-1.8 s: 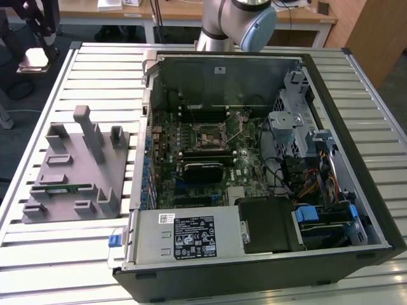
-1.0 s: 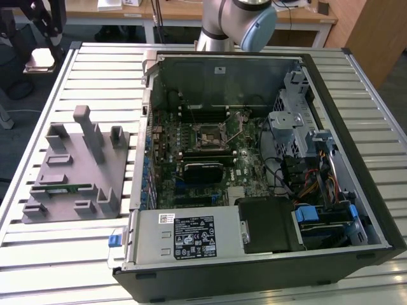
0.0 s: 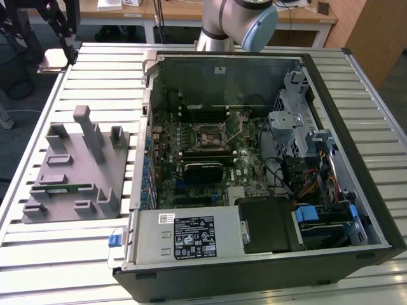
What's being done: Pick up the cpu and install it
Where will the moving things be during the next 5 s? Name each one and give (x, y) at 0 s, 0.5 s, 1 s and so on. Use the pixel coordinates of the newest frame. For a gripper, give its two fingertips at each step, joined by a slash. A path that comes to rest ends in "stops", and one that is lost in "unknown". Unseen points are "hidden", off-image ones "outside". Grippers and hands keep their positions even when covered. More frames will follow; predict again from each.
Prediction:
silver square CPU: (54, 61) (61, 61) (69, 61) (76, 61) (83, 61) (90, 61) (97, 61) (104, 61) (111, 62) (117, 62) (123, 62)
black two-finger gripper: (39, 61)/(71, 60) (47, 61)/(78, 61) (54, 61)/(85, 61) (62, 62)/(92, 61) (69, 62)/(99, 61) (76, 62)/(106, 62) (83, 62)/(113, 62) (90, 62)/(120, 62) (97, 62)/(126, 62) (103, 62)/(133, 62) (109, 63)/(139, 62)

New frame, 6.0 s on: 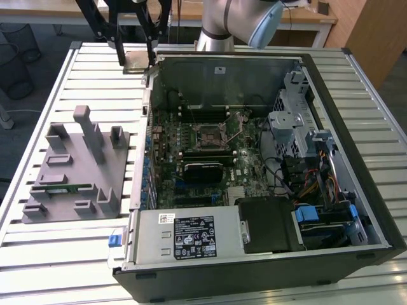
silver square CPU: (135, 62) (143, 61) (151, 60) (159, 60) (166, 59) (171, 58) (177, 58) (180, 59) stops
black two-finger gripper: (122, 63)/(151, 62) (130, 62)/(159, 62) (138, 61)/(167, 61) (145, 61)/(174, 60) (152, 60)/(181, 60) (158, 60)/(186, 60) (163, 60)/(191, 60) (167, 60)/(195, 60) (167, 61)/(195, 61) stops

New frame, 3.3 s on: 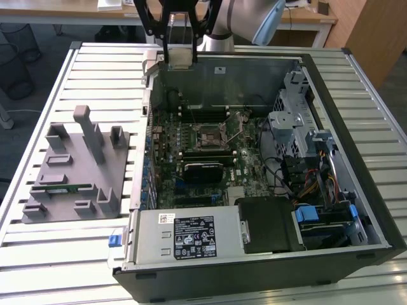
black two-finger gripper: (167, 60)/(195, 60) (167, 61)/(195, 61) (168, 61)/(195, 62) (168, 61)/(196, 63) (169, 61)/(196, 65) (170, 61)/(196, 66) (170, 61)/(196, 67) (171, 61)/(196, 69) (172, 61)/(196, 70) stops

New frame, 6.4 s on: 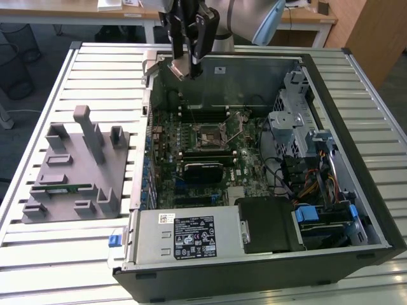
black two-finger gripper: (177, 60)/(194, 76) (178, 60)/(193, 77) (179, 61)/(192, 78) (181, 61)/(191, 79) (182, 61)/(191, 80) (183, 61)/(190, 81) (184, 61)/(189, 81) (186, 62)/(189, 81) (187, 62)/(190, 81) (189, 62)/(191, 81) (191, 62)/(193, 81)

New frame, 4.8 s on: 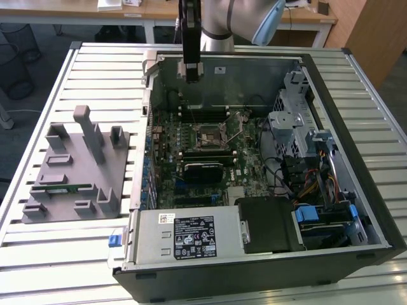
silver square CPU: (190, 69) (193, 70) (195, 70) (198, 71) (201, 72) (205, 76) (205, 79) (206, 81) (207, 82) (208, 83) (208, 85)
black two-finger gripper: (190, 62)/(192, 81) (192, 62)/(194, 81) (194, 63)/(197, 82) (196, 63)/(199, 82) (200, 65)/(203, 84) (203, 68)/(207, 87) (204, 71)/(208, 90) (205, 73)/(209, 92) (206, 74)/(209, 93) (206, 76)/(210, 95) (206, 78)/(211, 97)

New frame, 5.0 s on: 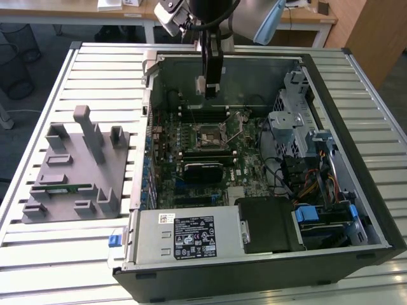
silver square CPU: (208, 85) (208, 86) (208, 87) (209, 88) (209, 91) (209, 94) (210, 96) (210, 99) (210, 102) (211, 104) (211, 106)
black two-finger gripper: (206, 78)/(211, 97) (206, 79)/(211, 97) (206, 80)/(211, 98) (207, 81)/(211, 99) (207, 83)/(211, 101) (207, 86)/(212, 104) (208, 89)/(212, 106) (208, 92)/(212, 109) (209, 95)/(213, 112) (209, 97)/(213, 114) (209, 99)/(214, 116)

